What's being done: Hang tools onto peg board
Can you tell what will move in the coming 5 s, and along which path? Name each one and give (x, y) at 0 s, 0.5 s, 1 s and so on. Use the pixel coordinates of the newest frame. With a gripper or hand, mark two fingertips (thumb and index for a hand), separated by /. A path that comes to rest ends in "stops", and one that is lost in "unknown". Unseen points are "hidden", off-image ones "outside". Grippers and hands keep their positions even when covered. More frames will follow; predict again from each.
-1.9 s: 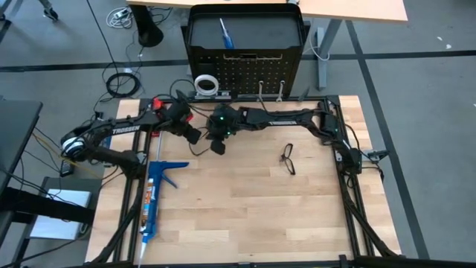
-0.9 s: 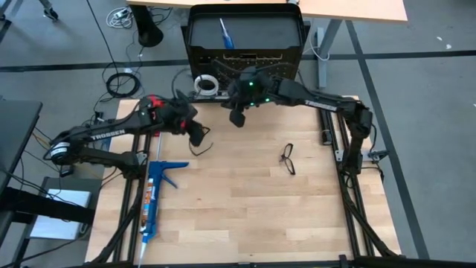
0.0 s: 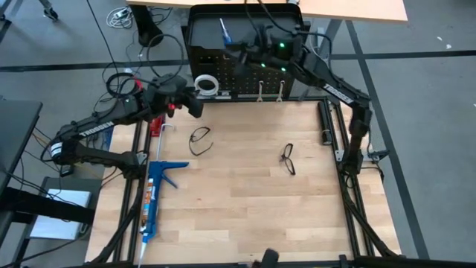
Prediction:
hand on the right: outside (257, 260)/(268, 253) (258, 256)/(270, 247) (257, 253)/(269, 243) (253, 251)/(265, 241) (252, 251)/(264, 242) (258, 254)/(269, 244) (286, 259)/(296, 251) outside outside outside
robot's left gripper: (196, 88)/(200, 91) (191, 81)/(195, 85) (192, 88)/(196, 91) (192, 87)/(196, 90) (191, 87)/(195, 90) (191, 87)/(195, 90) (196, 78)/(200, 81) (212, 60)/(215, 64) (225, 36)/(230, 40) (220, 29)/(225, 32) (220, 31)/(230, 37)
robot's right gripper: (222, 51)/(225, 45) (226, 39)/(230, 34) (224, 55)/(232, 43) (224, 58)/(232, 44) (221, 56)/(227, 43) (219, 61)/(224, 48) (218, 54)/(223, 40) (241, 42)/(249, 28) (257, 50)/(264, 38) (258, 57)/(264, 45) (256, 55)/(262, 43)

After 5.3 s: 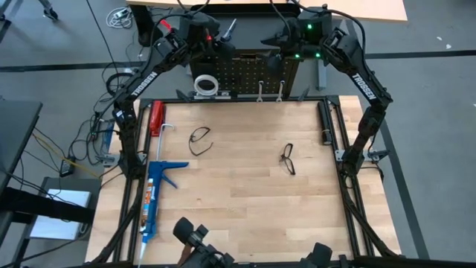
hand on the left: (199, 251)/(189, 241) (201, 252)/(190, 242) (200, 254)/(190, 245) (196, 253)/(186, 244) (200, 243)/(190, 232) (201, 240)/(190, 230) (198, 241)/(187, 231) (197, 239)/(186, 229) (200, 241)/(189, 230) (199, 242)/(188, 232) (198, 245)/(186, 234)
robot's left gripper: (219, 33)/(229, 40) (220, 38)/(225, 42) (224, 37)/(224, 37) (221, 25)/(221, 25) (222, 17)/(229, 22) (221, 28)/(228, 34) (223, 34)/(229, 40) (216, 29)/(222, 34) (223, 33)/(228, 38) (223, 36)/(227, 40) (223, 35)/(223, 36)
robot's right gripper: (255, 55)/(261, 43) (254, 57)/(259, 45) (253, 56)/(259, 45) (253, 55)/(258, 43) (252, 55)/(257, 43) (250, 57)/(255, 46) stops

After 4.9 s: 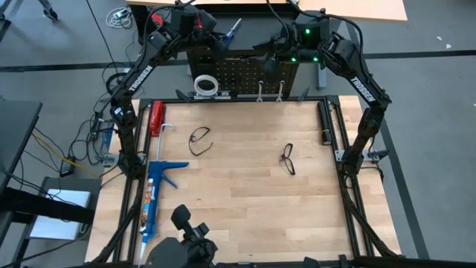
hand on the left: (199, 244)/(187, 233) (196, 248)/(185, 237) (194, 252)/(183, 242) (199, 251)/(186, 238) (209, 247)/(191, 230) (218, 243)/(197, 221) (219, 238)/(197, 216) (213, 233)/(194, 213) (215, 220)/(202, 198) (217, 211)/(208, 188) (205, 208)/(192, 188)
robot's left gripper: (223, 36)/(225, 38) (223, 21)/(224, 22) (220, 26)/(221, 27) (219, 32)/(220, 32) (226, 25)/(233, 32) outside/(235, 7) outside/(224, 6) outside outside outside/(238, 5) outside/(224, 3)

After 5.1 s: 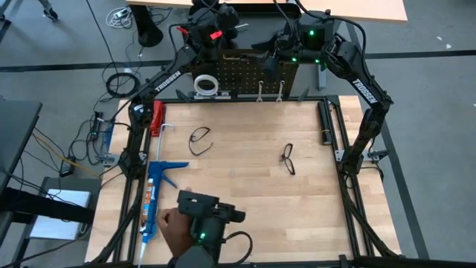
hand on the left: (202, 207)/(188, 188) (190, 211)/(178, 189) (198, 223)/(186, 209) (194, 221)/(182, 207) (186, 234)/(175, 220) (187, 240)/(176, 226) (190, 238)/(179, 224) (193, 237)/(182, 223) (196, 235)/(184, 221) (200, 230)/(187, 216) (202, 229)/(189, 216)
robot's left gripper: outside/(222, 2) outside (215, 13)/(218, 15) (209, 11)/(213, 13) (207, 21)/(209, 22) (207, 29)/(207, 29) (211, 34)/(212, 34) (201, 9)/(202, 9) (215, 19)/(221, 23) (216, 24)/(224, 29) (215, 27)/(223, 33)

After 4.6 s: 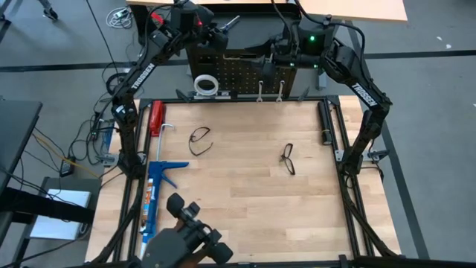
blue-handled screwdriver: (223, 29) (223, 29) (223, 30) (223, 31) (222, 33) (222, 33) (222, 33) (219, 33) (215, 33) (213, 33) (211, 33)
hand on the left: (201, 229)/(187, 215) (202, 230)/(190, 217) (199, 233)/(187, 220) (193, 239)/(181, 226) (196, 217)/(190, 193) (206, 205)/(197, 182) (207, 202)/(195, 178) (202, 205)/(188, 182) (196, 217)/(178, 195) (186, 230)/(167, 211) (202, 211)/(190, 189)
robot's left gripper: (216, 24)/(224, 29) (216, 28)/(223, 34) (220, 35)/(221, 35) (215, 30)/(215, 30) outside outside outside outside outside outside outside

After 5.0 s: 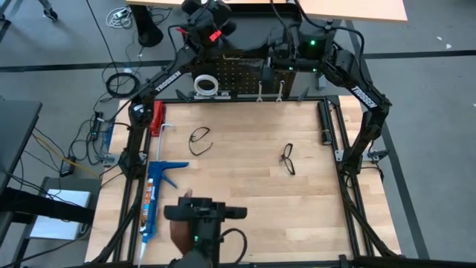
hand on the left: (202, 211)/(190, 189) (198, 215)/(184, 193) (194, 219)/(179, 198) (190, 224)/(175, 202) (189, 230)/(177, 209) (187, 236)/(178, 215) (189, 231)/(180, 212) (193, 232)/(181, 213) (192, 238)/(178, 221) (190, 242)/(177, 228) (193, 246)/(181, 233)
robot's left gripper: outside outside outside outside (193, 5)/(193, 5) (199, 14)/(201, 14) (205, 16)/(215, 18) (210, 17)/(221, 22) (207, 10)/(219, 16) (202, 22)/(215, 24) (206, 31)/(216, 33)
robot's right gripper: (239, 65)/(242, 53) (238, 68)/(241, 57) (239, 68)/(241, 56) (239, 65)/(242, 53) (243, 52)/(247, 41) (243, 53)/(247, 42) stops

